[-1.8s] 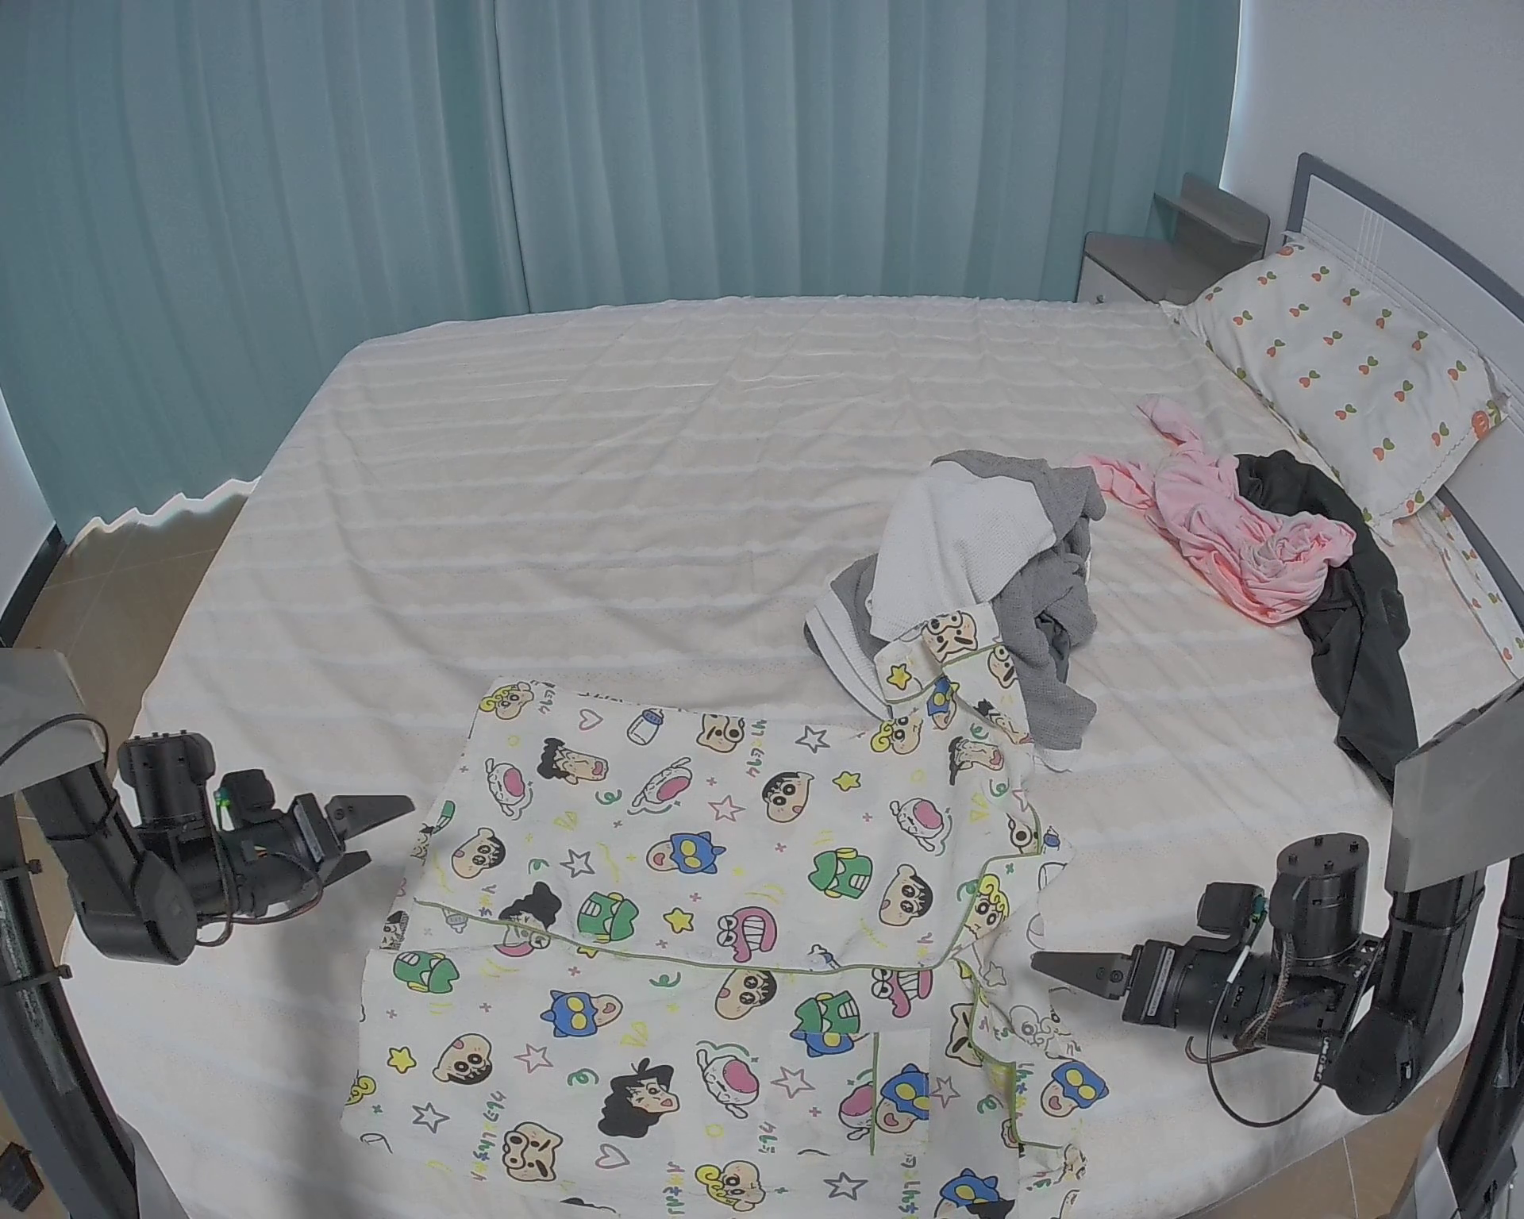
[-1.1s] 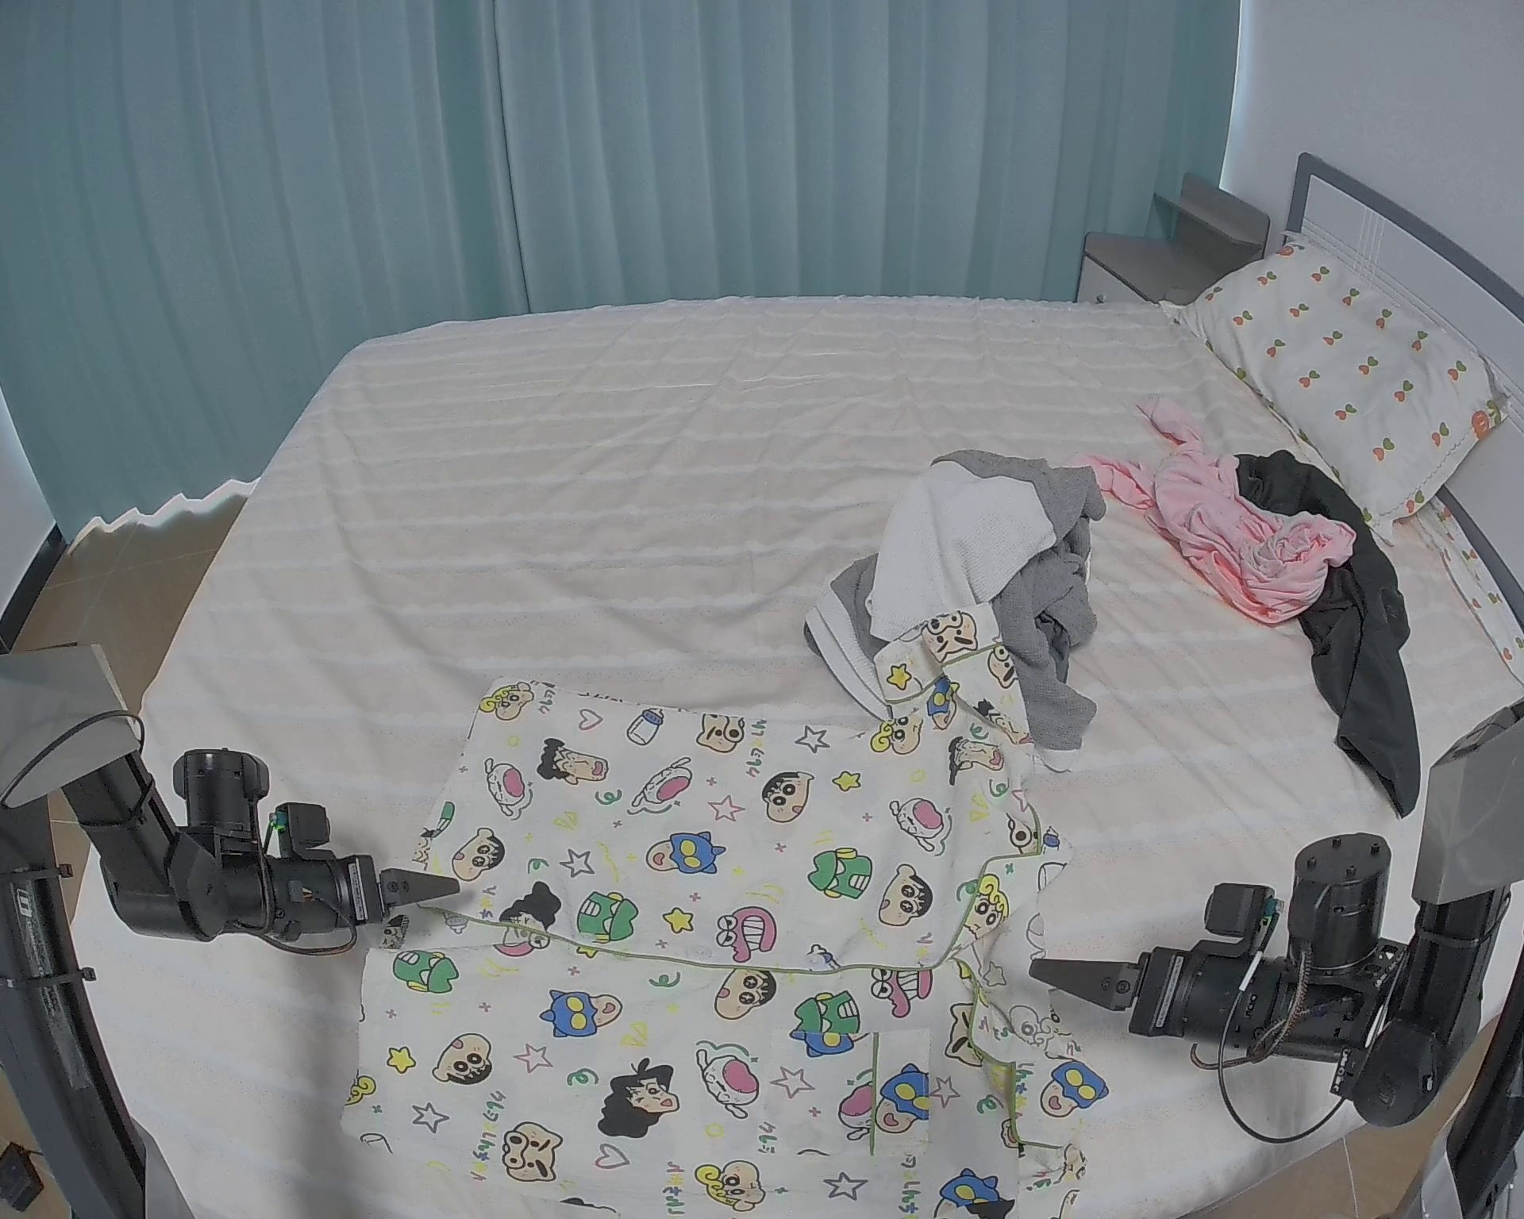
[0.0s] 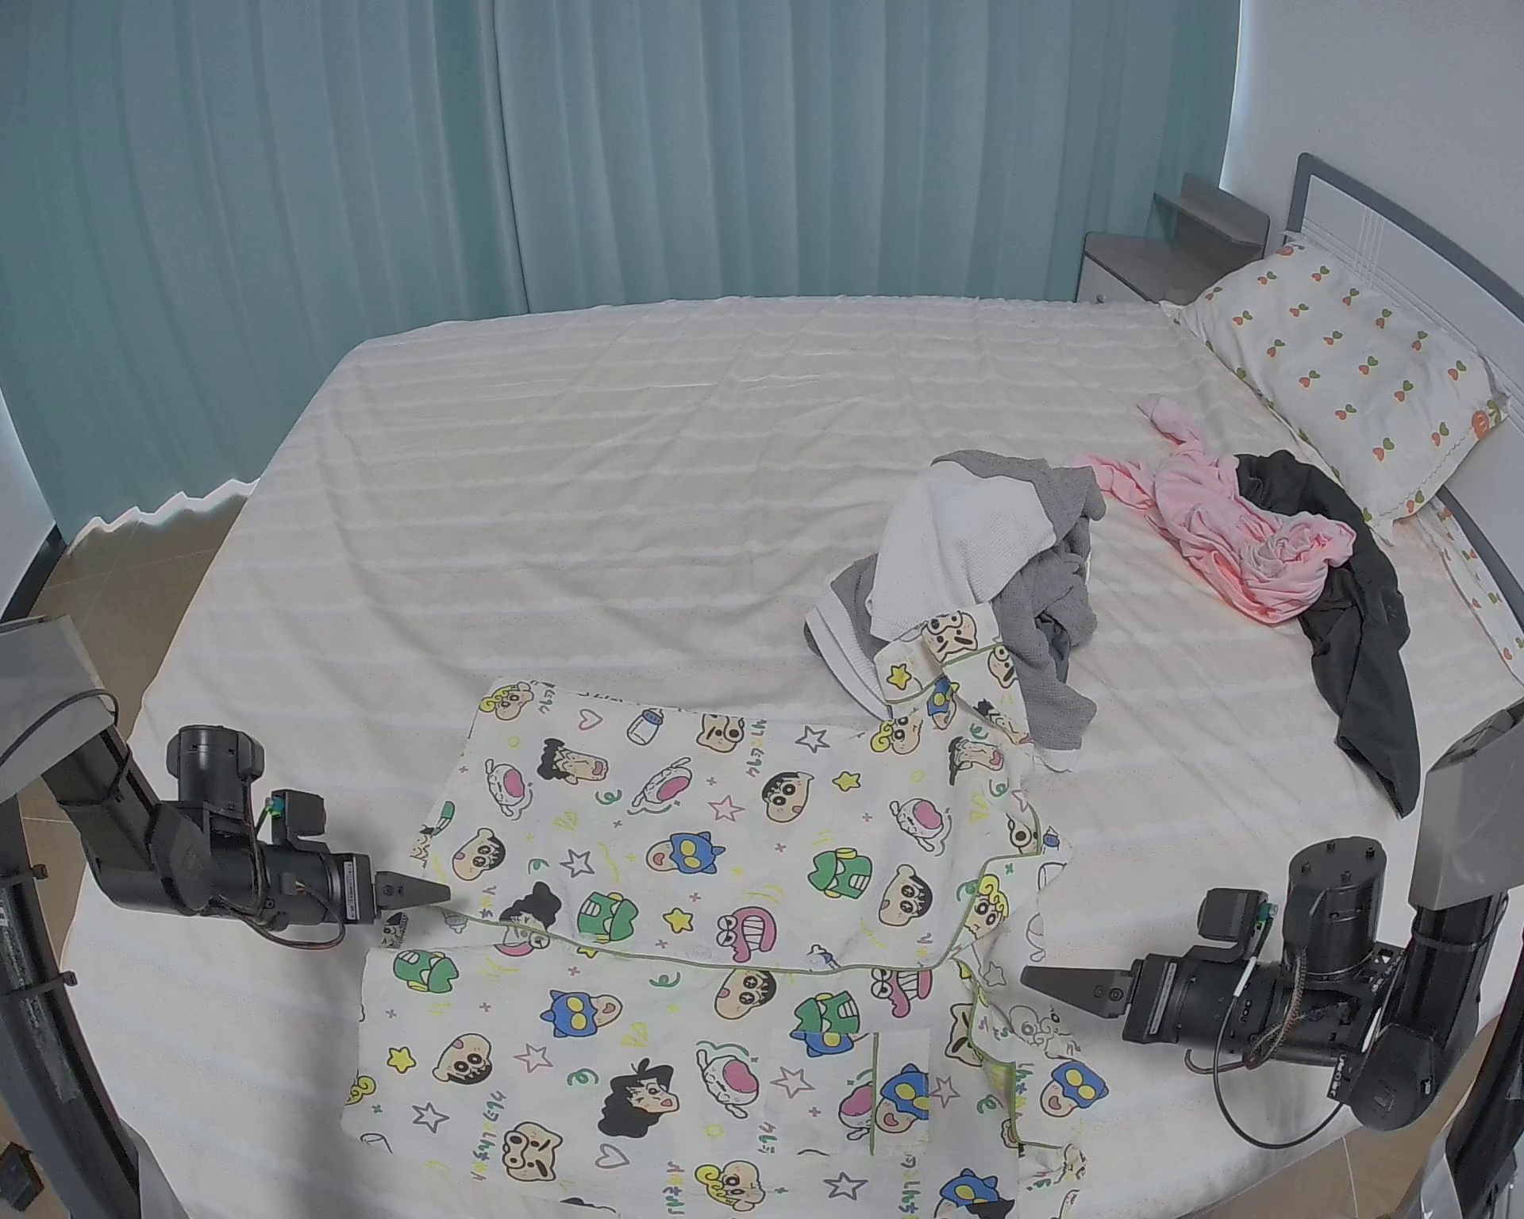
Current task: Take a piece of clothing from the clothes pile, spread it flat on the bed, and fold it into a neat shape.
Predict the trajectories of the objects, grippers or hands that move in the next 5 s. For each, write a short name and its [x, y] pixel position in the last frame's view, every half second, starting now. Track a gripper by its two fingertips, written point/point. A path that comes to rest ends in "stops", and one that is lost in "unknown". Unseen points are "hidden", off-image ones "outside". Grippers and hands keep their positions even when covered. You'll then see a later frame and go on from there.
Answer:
cartoon print pajama shirt: [738, 950] [738, 950] [731, 949] [714, 947] [698, 945] [675, 947] stops
robot's left gripper: [374, 892]/[444, 892] [420, 931]/[489, 924] [423, 915]/[425, 914] [378, 898]/[380, 898] [323, 893]/[325, 893] [282, 889]/[283, 889] [280, 895]/[281, 894] [259, 910]/[309, 884] [233, 925]/[269, 887] [224, 958]/[250, 913] [226, 970]/[251, 926]
robot's right gripper: [1028, 973]/[1096, 980] [1026, 975]/[1094, 981] [1027, 974]/[1095, 980] [1030, 971]/[1098, 978] [1032, 975]/[1104, 984] [1010, 962]/[1082, 975] [975, 979]/[1048, 993] [947, 989]/[1023, 1001] [950, 968]/[1016, 997] [993, 981]/[996, 983] [1076, 956]/[1079, 958]

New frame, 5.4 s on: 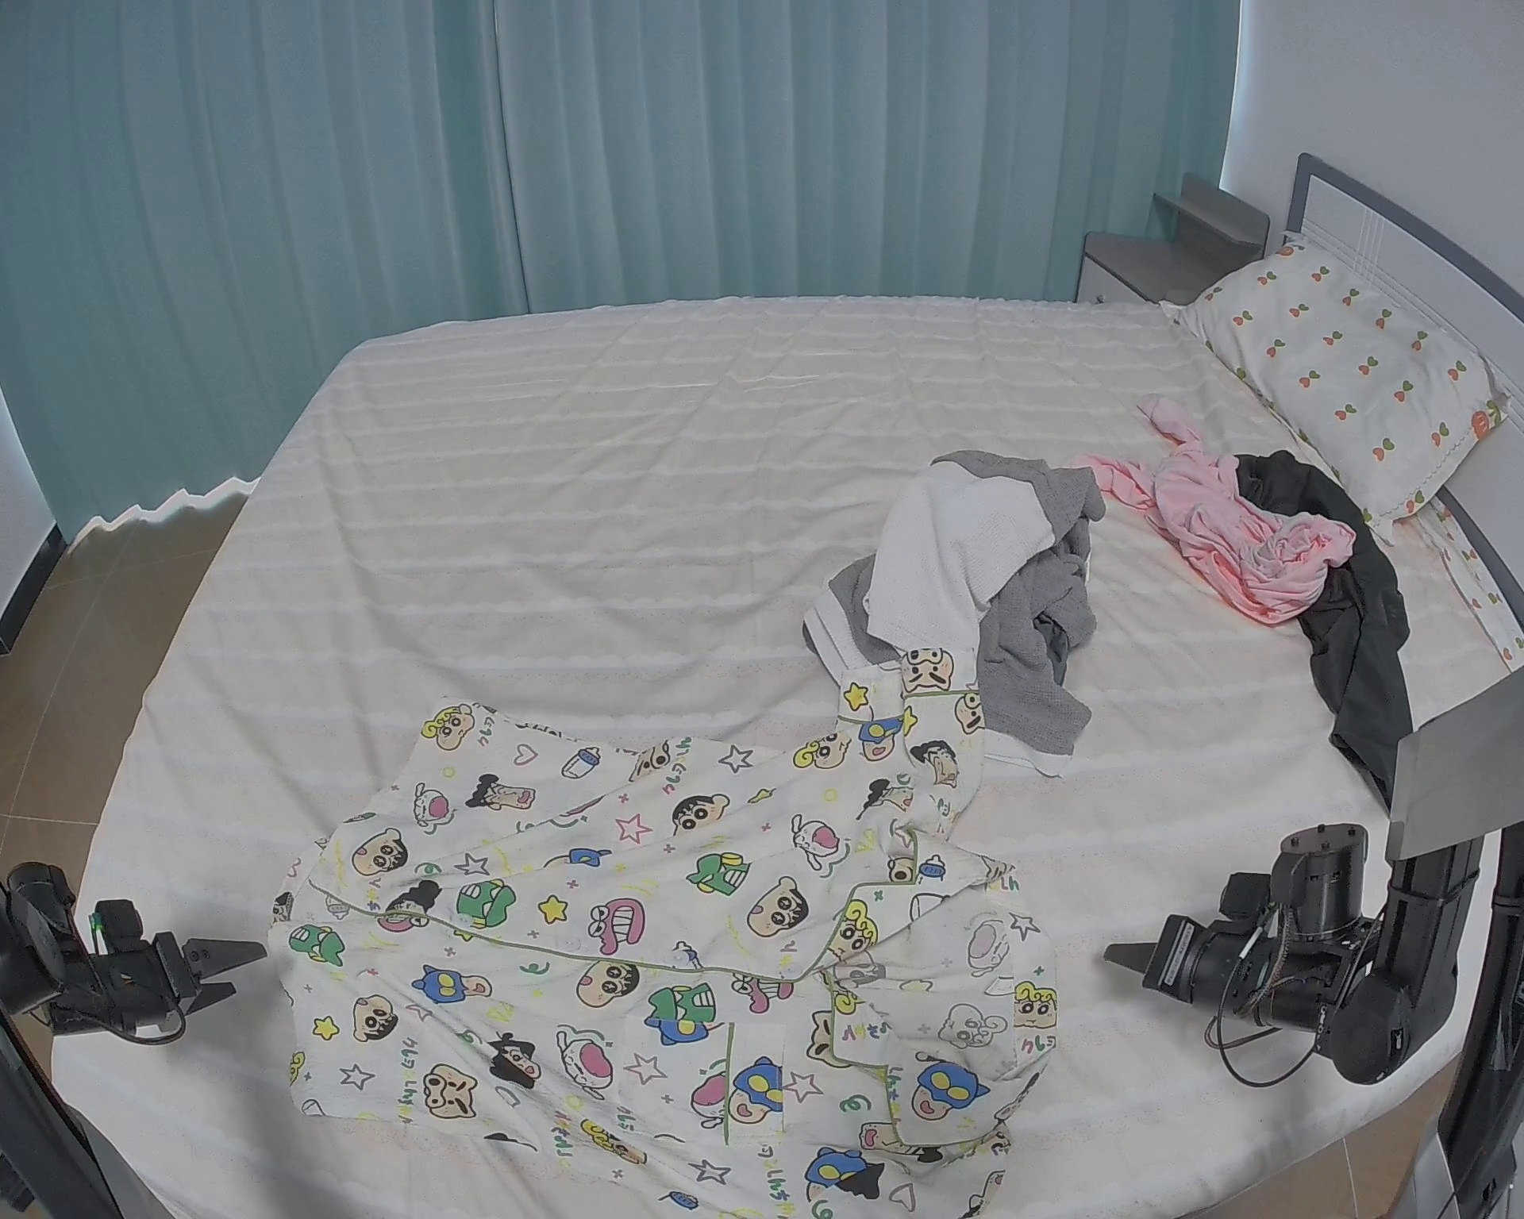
cartoon print pajama shirt: [679, 948] [679, 948] [679, 948] [680, 948] [694, 948] [727, 950] [732, 950] [733, 921] [737, 872] [738, 856] [738, 855]
robot's left gripper: [234, 987]/[263, 951] [236, 990]/[265, 953] [237, 991]/[265, 954] [237, 991]/[266, 955] [239, 991]/[266, 954] [239, 994]/[266, 957] [243, 1001]/[271, 967] [264, 1015]/[294, 984] [290, 1051]/[332, 1024] [311, 1061]/[355, 998] [315, 1012]/[372, 943]
robot's right gripper: [1109, 952]/[1113, 954] [1017, 933]/[1084, 959] [966, 938]/[1037, 960] [978, 973]/[989, 976] [1047, 952]/[1050, 953] [1108, 904]/[1111, 906] [1087, 882]/[1143, 912] [1050, 959]/[1125, 984] [1059, 945]/[1138, 972] [1050, 936]/[1132, 961] [1044, 940]/[1127, 963]

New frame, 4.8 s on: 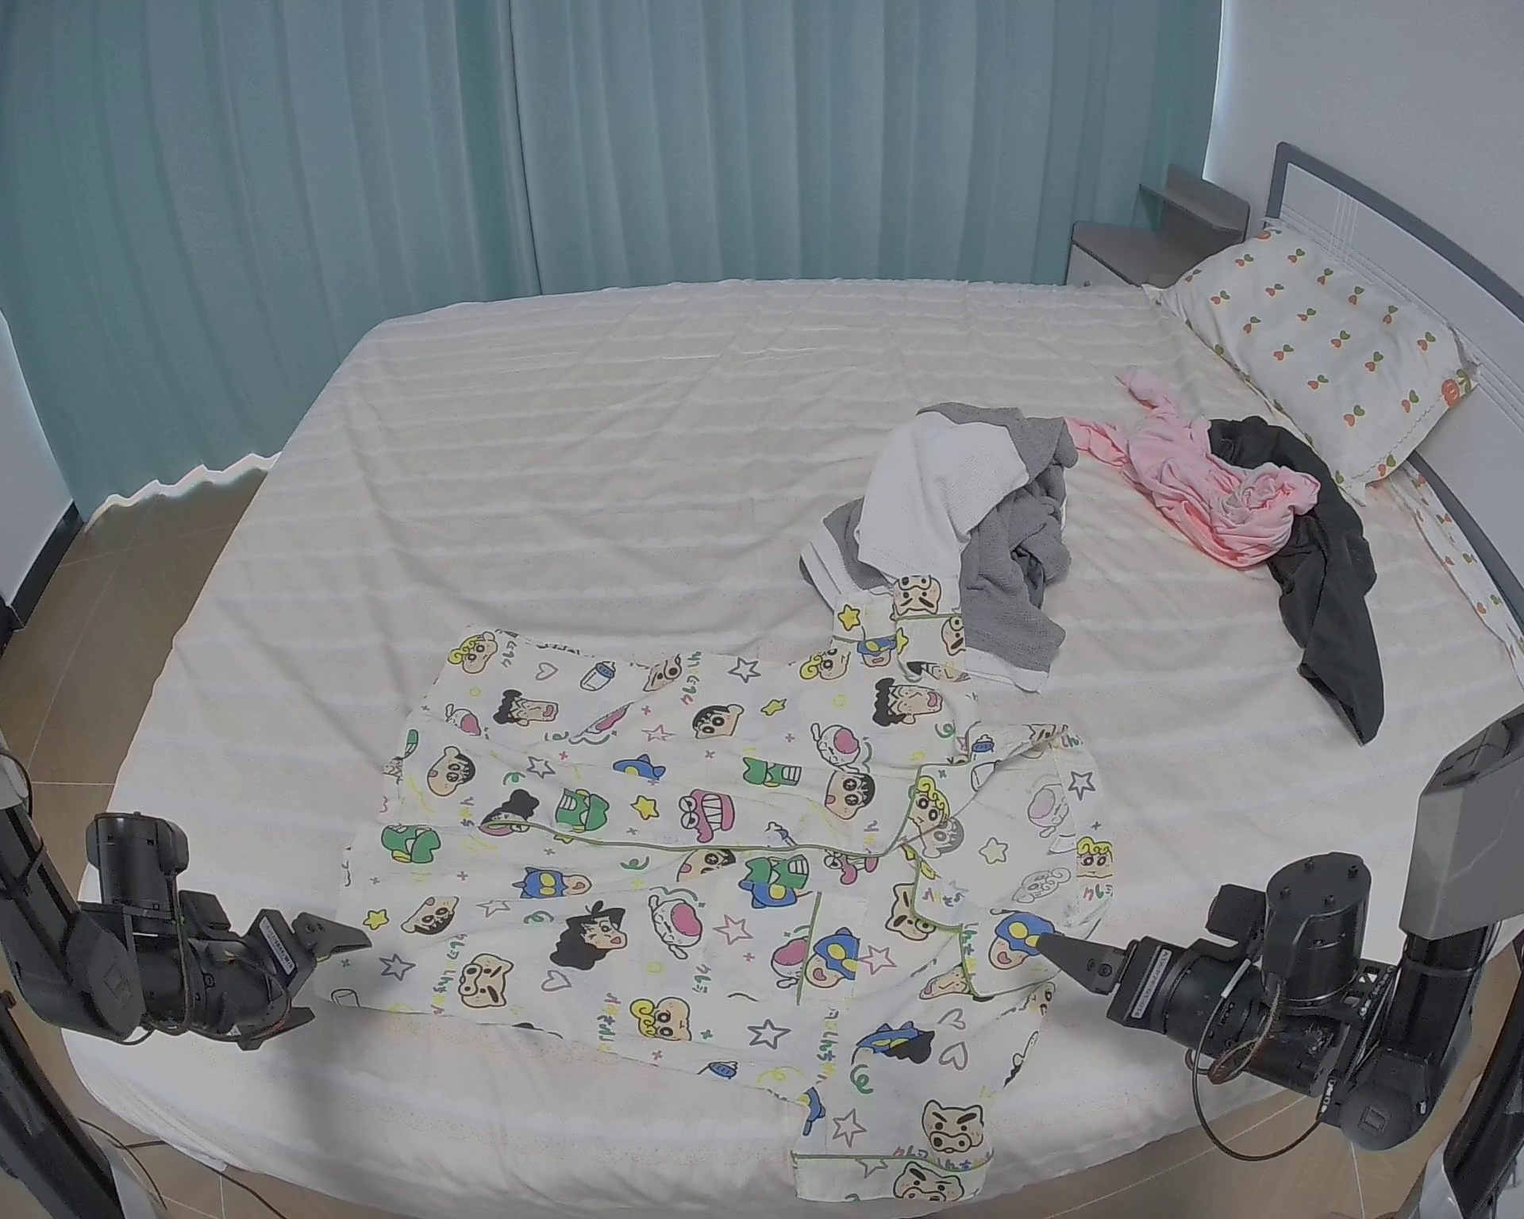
robot's left gripper: [311, 1013]/[364, 942] [306, 996]/[368, 933] [320, 1005]/[386, 951] [352, 988]/[355, 986] [345, 1004]/[348, 1002] [345, 1005]/[348, 1002] [345, 1010]/[348, 1007] [337, 1038]/[341, 1036] [339, 1101]/[343, 1100] [341, 1097]/[346, 1097] [337, 1085]/[341, 1084]
robot's right gripper: [1045, 939]/[1127, 963] [1043, 942]/[1127, 965] [1042, 943]/[1125, 966] [995, 1000]/[1086, 1009] [924, 1139]/[1026, 1104] [885, 1151]/[987, 1109] [943, 1127]/[948, 1125] [998, 1161]/[1003, 1158] [982, 1179]/[1001, 1170] [899, 1177]/[1007, 1128] [885, 1163]/[1000, 1115]

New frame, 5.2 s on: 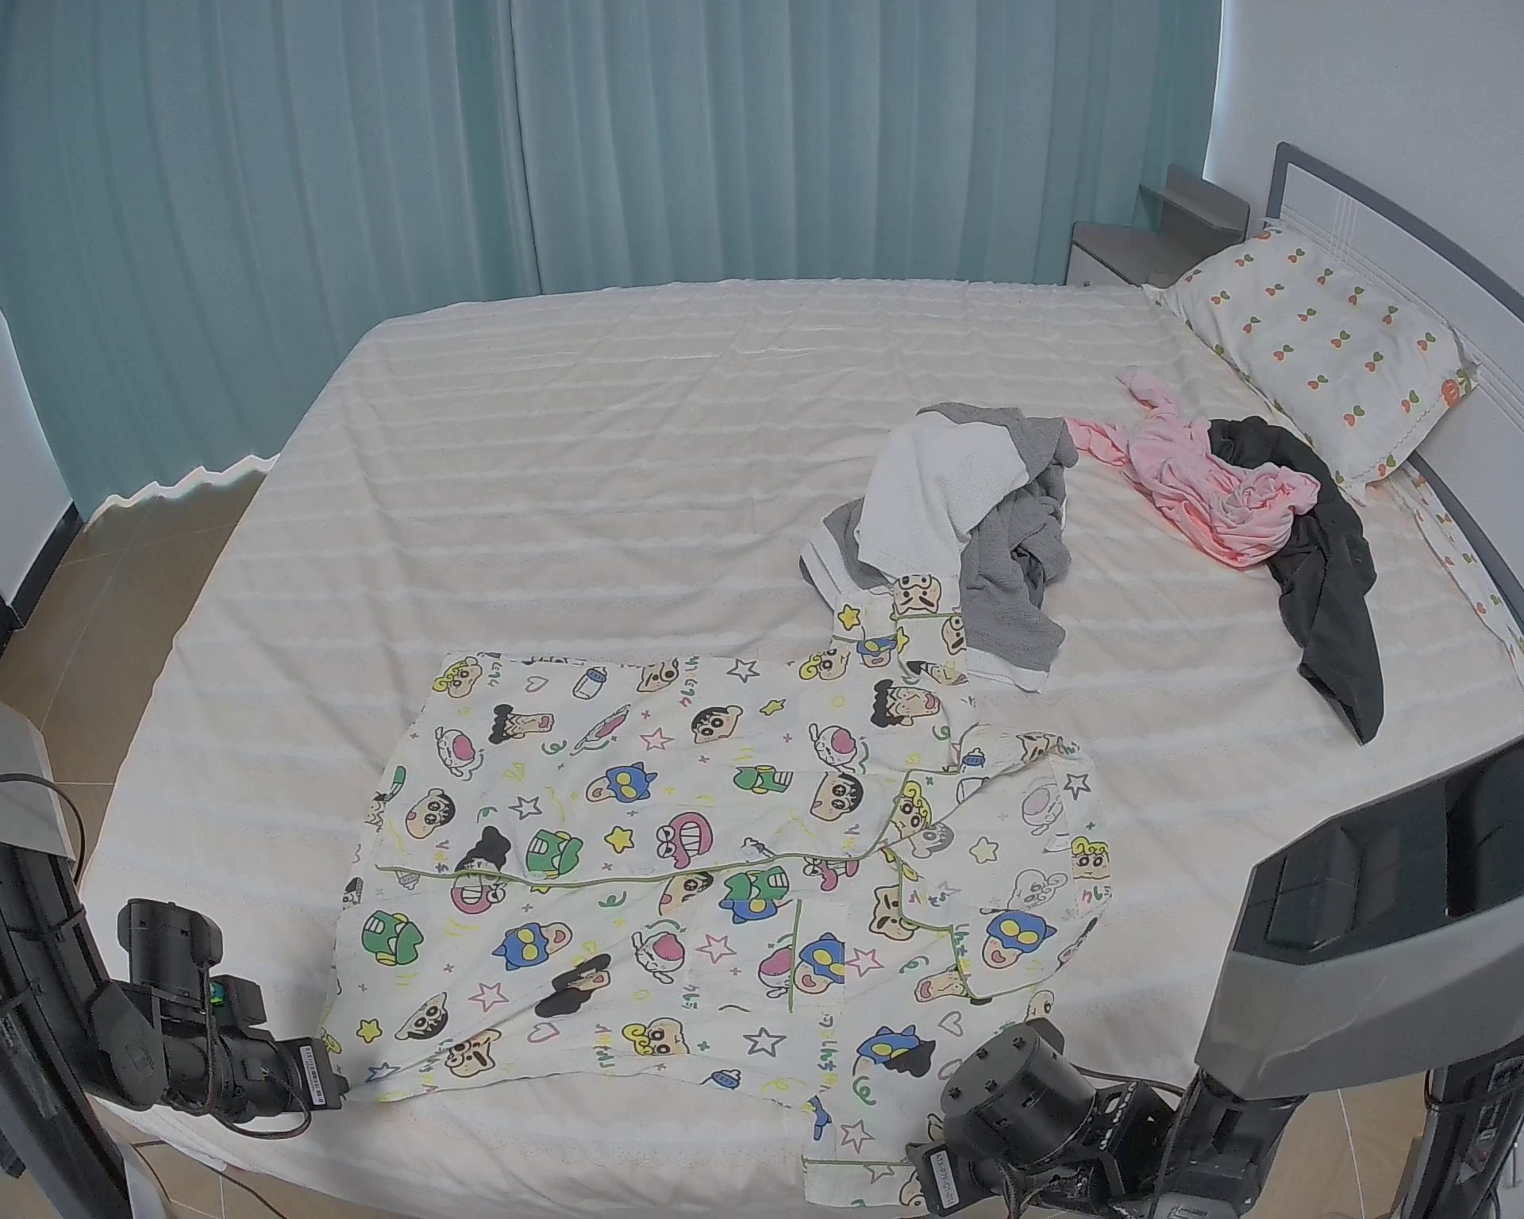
cartoon print pajama shirt: [724, 881] [724, 885] [722, 888] [721, 887] [721, 875] [721, 849] [721, 846] [721, 836] [721, 824] [721, 812] [721, 810]
robot's left gripper: [340, 1087]/[344, 1087] [338, 1092]/[342, 1091] [333, 1100]/[337, 1101] [344, 1104]/[348, 1104] [352, 1096]/[356, 1097] [351, 1070]/[355, 1070] [313, 1055]/[391, 1050] [286, 1046]/[351, 1040] stops
robot's right gripper: [911, 1145]/[969, 1121] [982, 1158]/[987, 1155] [1016, 1181]/[1021, 1178] [951, 1200]/[1068, 1147] [959, 1204]/[1074, 1150] [944, 1203]/[1061, 1153] [943, 1203]/[1060, 1153] [940, 1200]/[1057, 1151] [911, 1124]/[1026, 1081] [877, 1060]/[988, 1027] [907, 1038]/[925, 1033]

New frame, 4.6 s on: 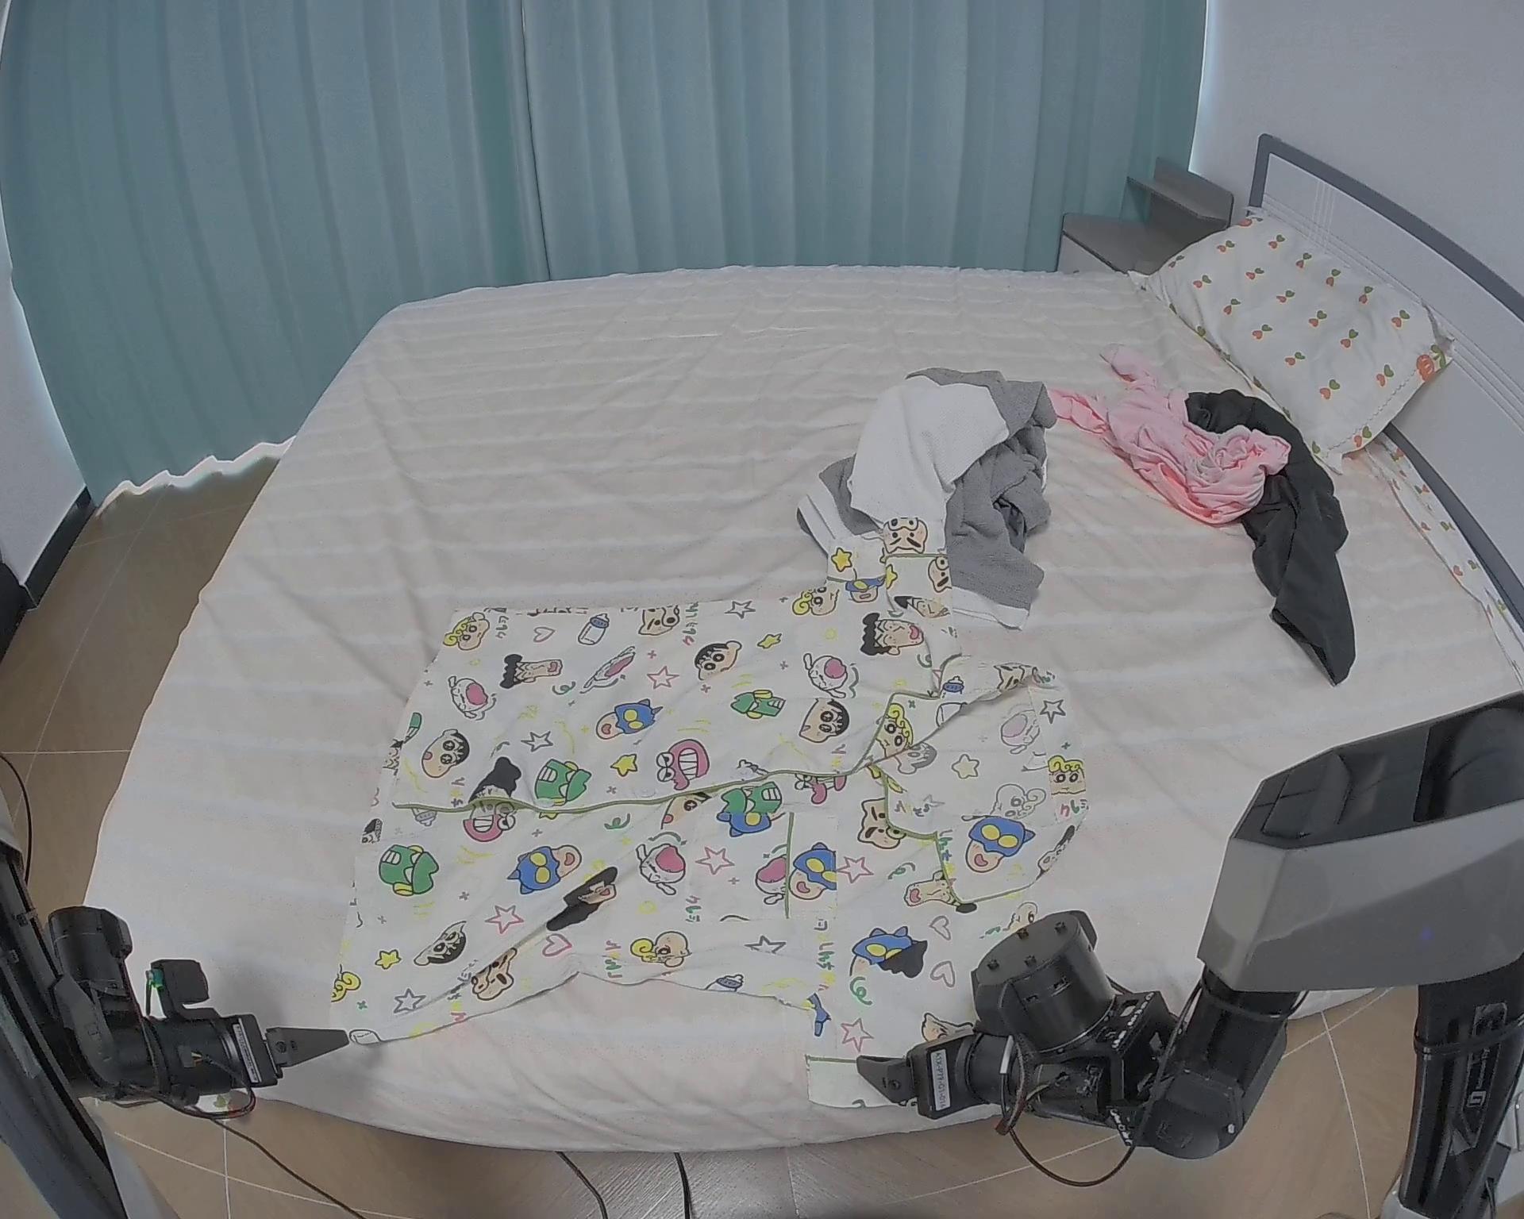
robot's left gripper: [283, 1048]/[344, 1038] [286, 1052]/[346, 1042] [286, 1052]/[348, 1046] [288, 1057]/[350, 1051] [294, 1057]/[356, 1052] [295, 1058]/[357, 1053] [301, 1055]/[364, 1050] [306, 995]/[381, 983] [349, 998]/[428, 990] [386, 1008]/[410, 1006] [399, 1028]/[403, 1028]
robot's right gripper: [867, 1059]/[977, 1026] [916, 1036]/[922, 1034] [953, 1053]/[958, 1052] [989, 1097]/[994, 1096] [972, 1096]/[990, 1091] [903, 1072]/[1003, 1058] [884, 1061]/[966, 1049] [924, 1056]/[928, 1055] [925, 1057]/[930, 1057] [932, 1051]/[936, 1050] [941, 1053]/[945, 1052]

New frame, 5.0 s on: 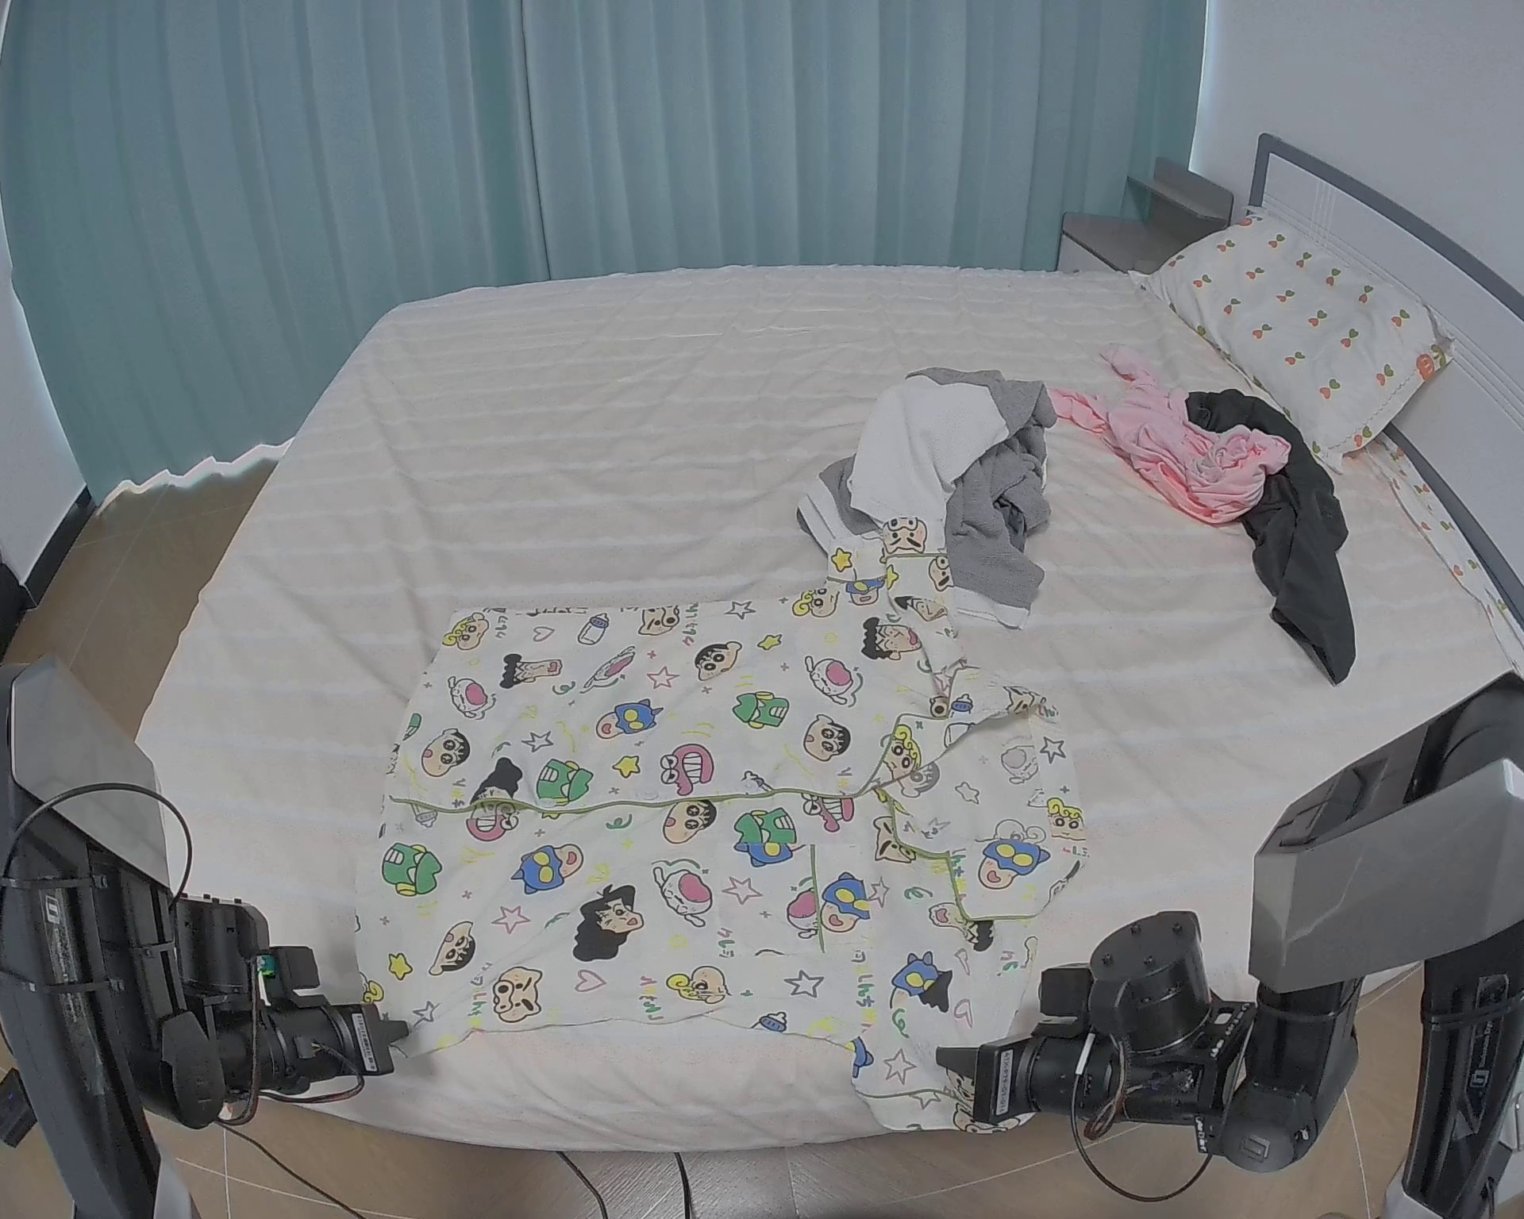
cartoon print pajama shirt: [726, 826] [724, 833] [724, 837] [734, 824] [741, 783] [748, 743] stops
robot's left gripper: [399, 1028]/[403, 1028] [387, 1034]/[391, 1034] [380, 1035]/[384, 1035] [396, 901]/[400, 900] [401, 785]/[404, 783] [437, 705]/[441, 702] [422, 732]/[474, 676] [367, 748]/[434, 687] [351, 744]/[424, 729] [386, 764]/[463, 771] [386, 753]/[462, 760]
robot's right gripper: [941, 1053]/[945, 1052] [961, 1094]/[965, 1093] [966, 1111]/[970, 1109] [959, 1019]/[963, 1019] [995, 857]/[998, 858] [1011, 766]/[1014, 767] [1004, 766]/[1035, 777] [1051, 753]/[1123, 795] [1065, 843]/[1140, 876] [1077, 888]/[1146, 908] [1070, 910]/[1140, 924]

